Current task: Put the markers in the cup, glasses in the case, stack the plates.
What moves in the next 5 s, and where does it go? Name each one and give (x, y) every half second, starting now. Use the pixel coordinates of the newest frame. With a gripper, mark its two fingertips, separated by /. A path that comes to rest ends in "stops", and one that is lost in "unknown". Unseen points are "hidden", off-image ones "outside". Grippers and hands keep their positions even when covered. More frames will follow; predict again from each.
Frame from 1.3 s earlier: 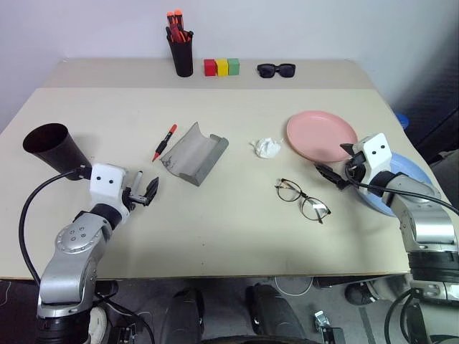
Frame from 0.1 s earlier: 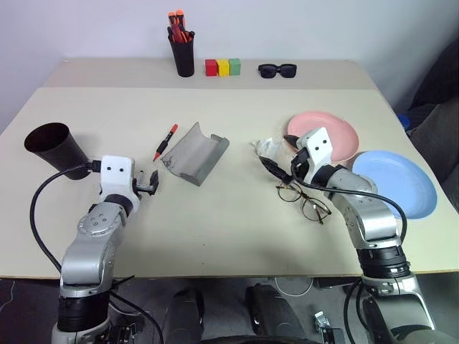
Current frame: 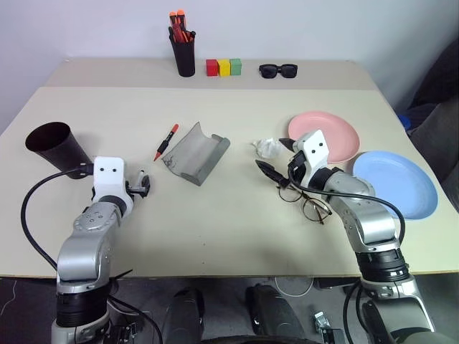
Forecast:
white marker: (136, 188) hidden hidden hidden (17, 99) hidden (69, 147) (70, 146) (72, 145) hidden hidden
red and black marker: (166, 143) (166, 142) (167, 142) (168, 141) (171, 140) (171, 140) (167, 141) (164, 132) (137, 95) (73, 92) (25, 91)
left gripper: (128, 176)/(147, 175) (91, 152)/(106, 151) (55, 127)/(64, 126) (26, 108)/(31, 107) (22, 115)/(28, 113) (14, 112)/(47, 99) (129, 118)/(161, 116) (147, 127)/(164, 127) (134, 103)/(141, 103) (76, 108)/(83, 107) (32, 113)/(38, 110)
right gripper: (255, 160)/(278, 139) (232, 168)/(253, 144) (208, 176)/(228, 149) (186, 180)/(205, 151) (184, 178)/(204, 150) (181, 176)/(202, 148) (184, 168)/(207, 141) (190, 168)/(213, 143) (189, 169)/(211, 143) (176, 170)/(198, 140) (165, 170)/(188, 138)

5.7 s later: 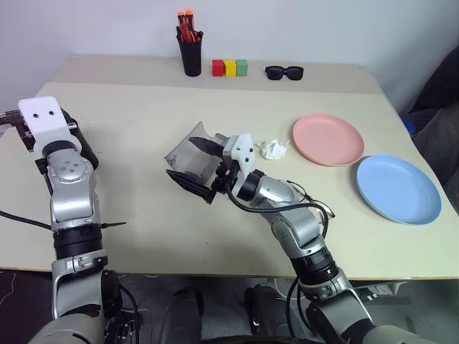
gray glasses case: (199, 153) (199, 153) (196, 154) (200, 161) (205, 173) (209, 185) stops
round-framed eyeglasses: (308, 201) (308, 201) (305, 200) (305, 200) (306, 201) (307, 201) (309, 200) (311, 199) (310, 199) (251, 176) (198, 179)
left gripper: (27, 117)/(60, 107) (155, 111)/(190, 115) (193, 153)/(221, 163) (207, 167)/(221, 177) (206, 169)/(215, 185) (204, 171)/(208, 193) (206, 182)/(211, 205) (213, 198)/(218, 222) (214, 206)/(219, 230) (167, 197)/(178, 216) (148, 191)/(159, 205)
right gripper: (166, 169)/(189, 138) (230, 158)/(252, 130) (270, 189)/(292, 160) (276, 193)/(298, 164) (271, 191)/(292, 162) (267, 188)/(287, 159) (288, 193)/(302, 173) (303, 195)/(310, 186) (308, 196)/(311, 191) (250, 173)/(253, 169) (204, 177)/(207, 168)

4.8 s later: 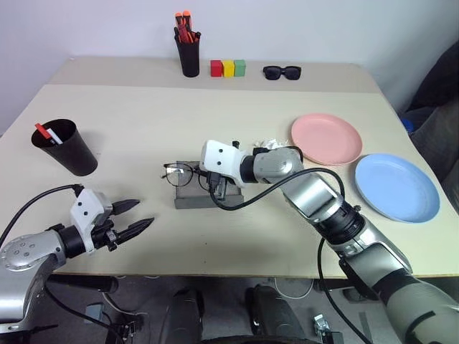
gray glasses case: (209, 185) (210, 185) (211, 185) (210, 186) (211, 192) (209, 196) (209, 196) (209, 196) (207, 197) stops
round-framed eyeglasses: (195, 176) (201, 183) (208, 189) (210, 191) hidden hidden hidden hidden hidden hidden hidden
pink plate: (326, 139) (328, 139) (329, 140) (329, 140) (330, 140) (327, 139) (327, 139) (327, 139) (330, 132) (354, 150) (383, 174)
left gripper: (141, 201)/(154, 218) (158, 176)/(167, 187) (175, 150)/(180, 155) (196, 149)/(198, 152) (204, 175)/(206, 177) (207, 187)/(209, 190) (196, 183)/(199, 186) (196, 183)/(198, 186) (201, 185)/(203, 187) (207, 185)/(209, 188) (214, 186)/(216, 189)
right gripper: (194, 172)/(196, 167) (218, 185)/(223, 171) (241, 198)/(249, 174) (253, 208)/(266, 181) (257, 201)/(271, 176) (264, 169)/(280, 148) (258, 161)/(270, 138) (292, 159)/(306, 138) (310, 157)/(316, 148) (314, 161)/(322, 148) (313, 166)/(328, 145)

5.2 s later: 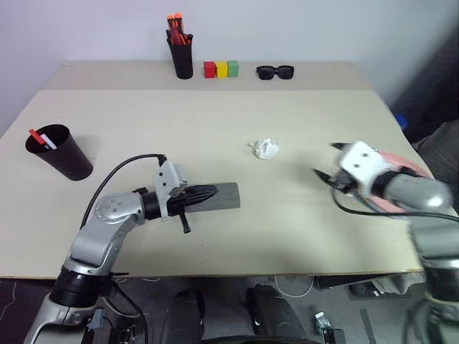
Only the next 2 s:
white marker: (57, 153) (60, 151) (68, 148) (56, 155) (62, 151)
red and black marker: (49, 150) (52, 148) (61, 144) (48, 153) (54, 148)
pink plate: (395, 183) (399, 186) (408, 191) (392, 183) (400, 186)
crumpled white tissue: (265, 148) (268, 149) (305, 141) (392, 187) (403, 191)
left gripper: (217, 186)/(219, 189) (209, 189)/(212, 191) (215, 187)/(217, 190) (227, 183)/(229, 186) (141, 174)/(144, 176)
right gripper: (313, 168)/(331, 144) (255, 161)/(270, 143) (299, 150)/(308, 143) (381, 189)/(388, 178) (298, 163)/(313, 146)

